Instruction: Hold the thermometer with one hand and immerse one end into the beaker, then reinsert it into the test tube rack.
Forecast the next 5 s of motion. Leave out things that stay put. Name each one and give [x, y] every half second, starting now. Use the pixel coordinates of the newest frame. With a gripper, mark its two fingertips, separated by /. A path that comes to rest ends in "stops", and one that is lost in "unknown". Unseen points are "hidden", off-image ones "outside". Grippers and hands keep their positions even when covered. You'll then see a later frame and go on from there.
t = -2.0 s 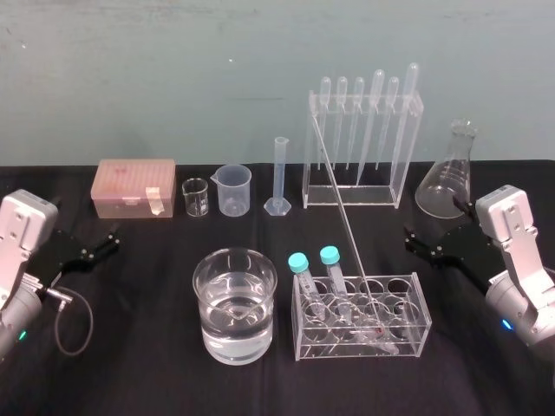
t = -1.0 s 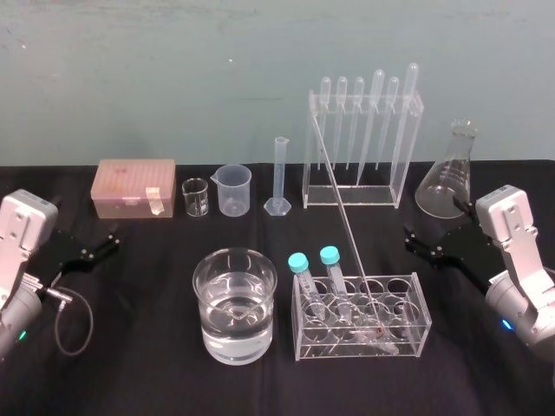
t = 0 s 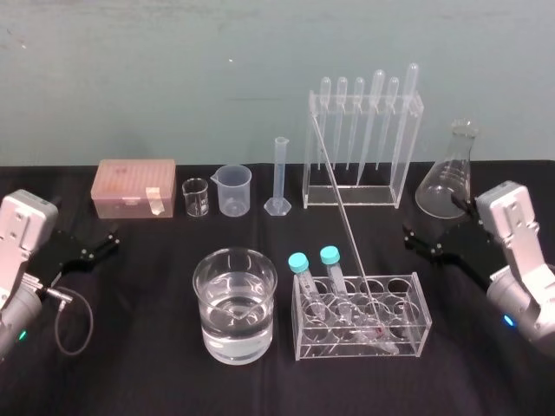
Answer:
glass thermometer: [347, 226] [347, 226] [347, 226] [347, 226] [347, 226] [347, 226] [347, 226] [348, 225] [350, 198] [378, 162] [359, 100]
robot's right gripper: [397, 221]/[443, 195] [388, 173]/[430, 160] [329, 183]/[363, 162] [288, 171]/[324, 153] [282, 175]/[319, 155] [287, 171]/[314, 157] [297, 166]/[307, 161] [303, 165]/[306, 164] [311, 140]/[314, 138] [352, 104]/[355, 102] [348, 3]/[351, 1]

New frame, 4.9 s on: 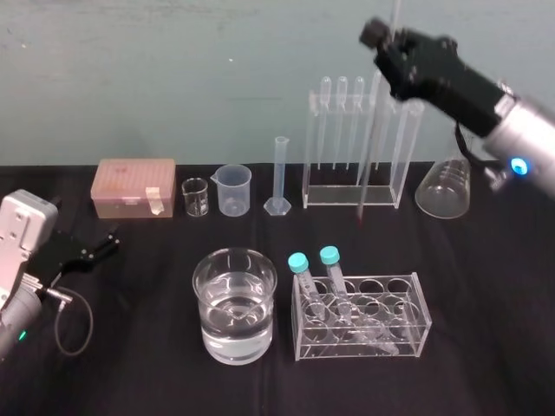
glass thermometer: [380, 98] [276, 109] [238, 178] [236, 221] [235, 230] [233, 229] stops
robot's right gripper: [355, 26]/[358, 24] [240, 12]/[243, 9] [191, 121]/[194, 118] [194, 170]/[195, 167] [193, 173]/[195, 170] [193, 174]/[195, 170] [190, 169]/[192, 166] stops

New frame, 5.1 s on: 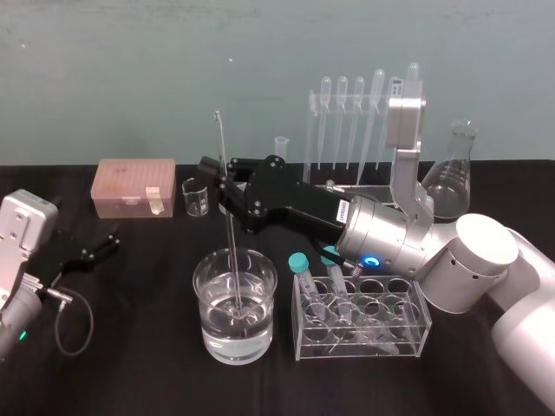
glass thermometer: [231, 226] [231, 226] [230, 228] [230, 229] [230, 230] [231, 228] [231, 227] [232, 196] [295, 150] [373, 101] [385, 154]
robot's right gripper: [188, 170]/[190, 166] [189, 170]/[191, 167] [188, 171]/[190, 168] [188, 173]/[190, 170] [188, 174]/[190, 171] [189, 172]/[191, 169] [189, 171]/[191, 167] [189, 154]/[191, 150] outside [341, 32]/[344, 30] [356, 90]/[358, 88]

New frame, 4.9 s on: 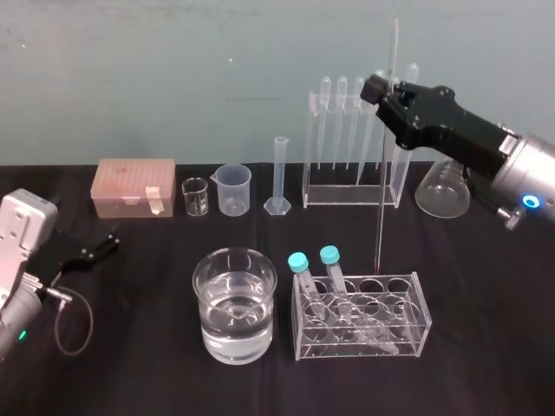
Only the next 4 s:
glass thermometer: [387, 149] [379, 174] [364, 202] [363, 218] [362, 227] [353, 228] [340, 231] stops
robot's right gripper: [356, 84]/[359, 82] [349, 112]/[352, 109] [333, 138]/[335, 135] [323, 162]/[326, 160] [323, 168]/[326, 166] [317, 170]/[327, 160] [311, 172]/[336, 148] [402, 153]/[448, 142] [402, 192]/[446, 181]

